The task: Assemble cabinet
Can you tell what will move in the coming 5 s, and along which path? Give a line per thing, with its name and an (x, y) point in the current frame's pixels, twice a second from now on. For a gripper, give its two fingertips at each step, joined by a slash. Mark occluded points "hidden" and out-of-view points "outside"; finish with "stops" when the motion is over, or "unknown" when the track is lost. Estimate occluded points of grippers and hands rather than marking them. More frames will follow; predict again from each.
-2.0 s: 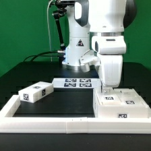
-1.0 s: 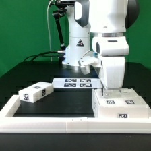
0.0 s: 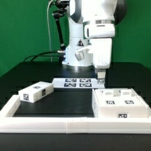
white cabinet door with handle: (109, 98) (109, 98) (109, 98) (109, 98) (109, 98) (109, 98) (109, 98) (109, 98) (109, 98) (107, 96) (106, 93)
white cabinet body: (119, 105) (119, 105) (119, 105) (119, 105) (119, 105) (119, 105) (119, 105) (119, 105) (119, 105) (117, 103) (116, 100)
gripper: (101, 85)/(98, 80) (100, 85)/(100, 81) (96, 85)/(111, 81) (96, 84)/(118, 81) (93, 85)/(119, 82) (98, 93)/(123, 89) (98, 101)/(123, 97) (96, 103)/(122, 99) (104, 103)/(119, 101) (109, 102)/(110, 102) (107, 96)/(107, 96)

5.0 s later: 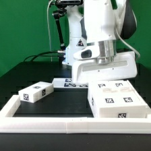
white cabinet door with handle: (106, 93) (105, 90) (105, 89) (105, 90) (105, 90) (105, 93) (106, 96) (106, 100) stops
white cabinet body: (116, 100) (115, 96) (115, 95) (115, 93) (115, 93) (116, 94) (116, 95) stops
gripper: (107, 96)/(107, 96) (108, 84)/(108, 84) (110, 80)/(110, 80) (110, 74)/(110, 74) (110, 72)/(110, 72) (112, 67)/(112, 67) (114, 64)/(114, 64) (107, 67)/(120, 64) (74, 76)/(99, 73) (60, 78)/(84, 76) (54, 77)/(78, 76)

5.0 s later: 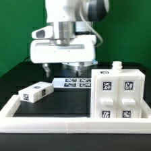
white rectangular cabinet top: (36, 92) (36, 92) (36, 92) (36, 92) (36, 92) (47, 85) (60, 76) (75, 67) (99, 53) (100, 52) (107, 49)
gripper: (54, 77)/(78, 76) (38, 75)/(60, 76) (32, 76)/(52, 78) (24, 81)/(44, 83) (26, 89)/(46, 92) (32, 92)/(46, 94) (43, 86)/(59, 87) (68, 67)/(86, 67) (88, 55)/(108, 54) (90, 55)/(110, 55) (94, 50)/(116, 49)

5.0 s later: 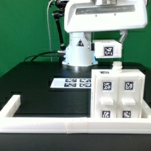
white cabinet door with handle: (106, 100) (106, 100) (106, 100) (108, 100) (109, 99) (110, 99) (111, 99) (112, 99) (114, 99) stops
white cabinet body: (117, 96) (117, 96) (117, 96) (118, 96) (119, 96) (120, 96) (120, 96) (122, 96) (123, 96) stops
white rectangular cabinet top: (107, 49) (112, 52) (118, 56) (120, 59) (121, 60) (121, 61) (120, 61) (121, 62) (124, 61) stops
gripper: (94, 50)/(116, 49) (99, 53)/(121, 52) (104, 58)/(127, 57) (109, 62)/(131, 61) (109, 63)/(131, 61) (109, 63)/(131, 61) (110, 63)/(133, 62) (113, 63)/(134, 62) (117, 63)/(134, 62) (124, 63)/(129, 63) (127, 62)/(124, 65)

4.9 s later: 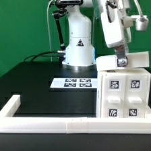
gripper: (126, 63)/(124, 65) (128, 60)/(125, 63) (131, 51)/(129, 51) (125, 53)/(137, 52) (119, 53)/(142, 49) (115, 54)/(144, 47) (110, 55)/(143, 47) (112, 56)/(141, 48) (114, 57)/(132, 51) (115, 62)/(127, 56) (117, 65)/(126, 60)

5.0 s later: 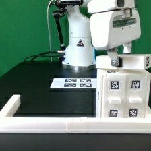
white cabinet door with handle: (114, 99) (114, 99) (114, 98) (114, 98) (114, 97) (114, 97) (113, 97) (113, 96) stops
gripper: (117, 65)/(126, 60) (115, 65)/(128, 60) (114, 64)/(135, 61) (114, 64)/(137, 62) (115, 64)/(137, 62) (119, 63)/(133, 62) (122, 62)/(130, 63) (127, 62)/(124, 65) (130, 62)/(122, 66) (132, 53)/(122, 57) (133, 50)/(124, 53)

